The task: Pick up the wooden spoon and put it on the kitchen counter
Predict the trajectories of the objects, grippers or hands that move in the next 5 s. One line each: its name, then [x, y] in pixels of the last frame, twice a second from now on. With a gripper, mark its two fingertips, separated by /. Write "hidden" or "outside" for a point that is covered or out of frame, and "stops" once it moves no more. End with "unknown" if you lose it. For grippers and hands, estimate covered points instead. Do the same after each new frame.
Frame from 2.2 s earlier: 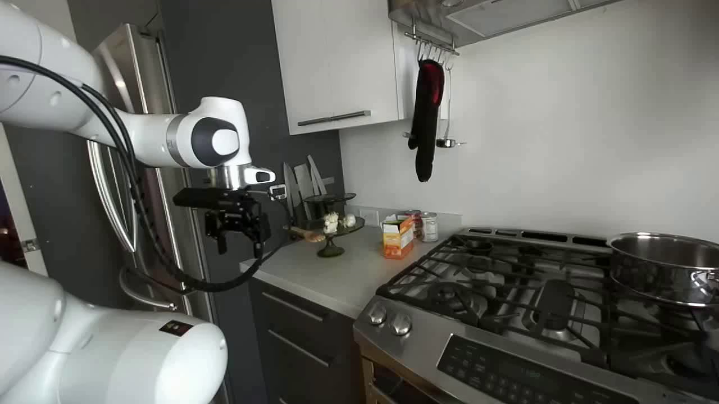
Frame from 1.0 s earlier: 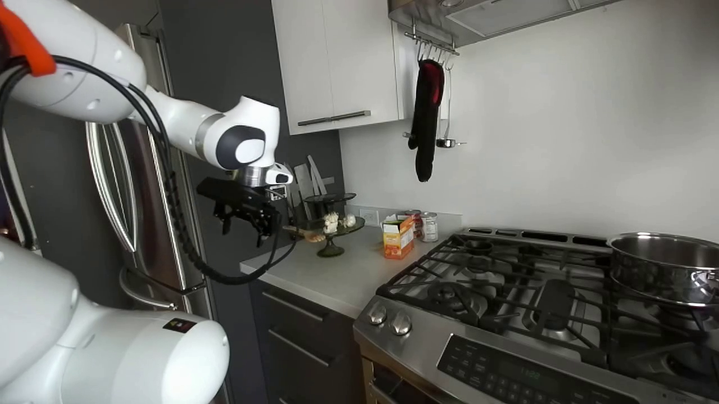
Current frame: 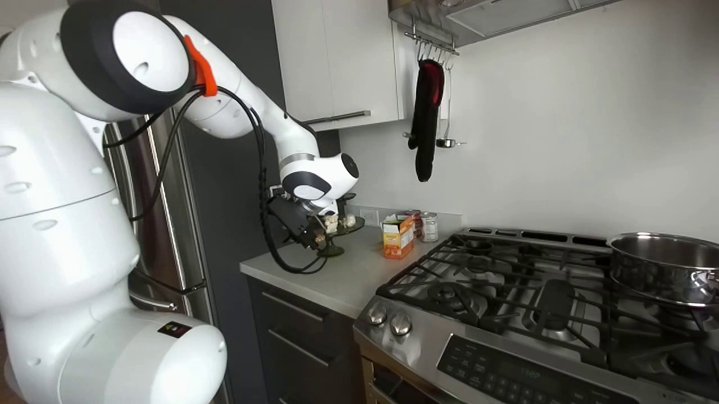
gripper: [284, 242]/[263, 221] [294, 246]/[275, 225] [302, 236]/[286, 215] [318, 239]/[304, 218] [327, 244]/[315, 222] [329, 249]/[320, 226] [322, 246]/[315, 223] [319, 244]/[314, 220] [318, 242]/[313, 219] [315, 238]/[311, 215] [313, 231]/[311, 217]

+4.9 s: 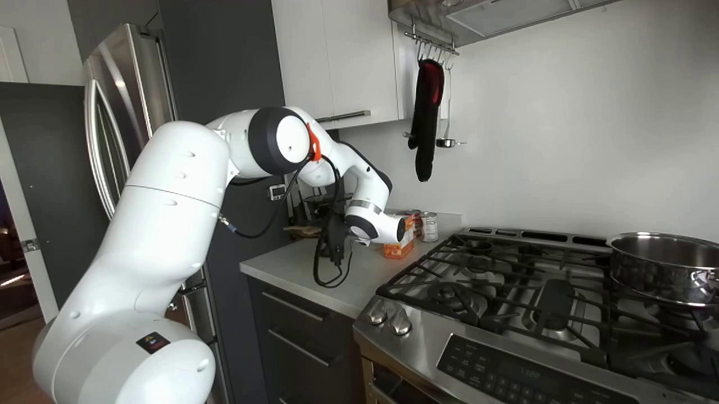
wooden spoon: [306, 231] [305, 226] [297, 221] [294, 227] [293, 234] [307, 246] [322, 259] [327, 267] stops
gripper: [314, 233]/[311, 216] [311, 225]/[310, 221] [303, 219]/[303, 218] [294, 217]/[294, 215] [302, 234]/[302, 232] [315, 246]/[315, 245] [324, 250]/[322, 246] [332, 260]/[324, 241] [342, 272]/[329, 250] [349, 277]/[333, 257] [366, 267]/[345, 252]

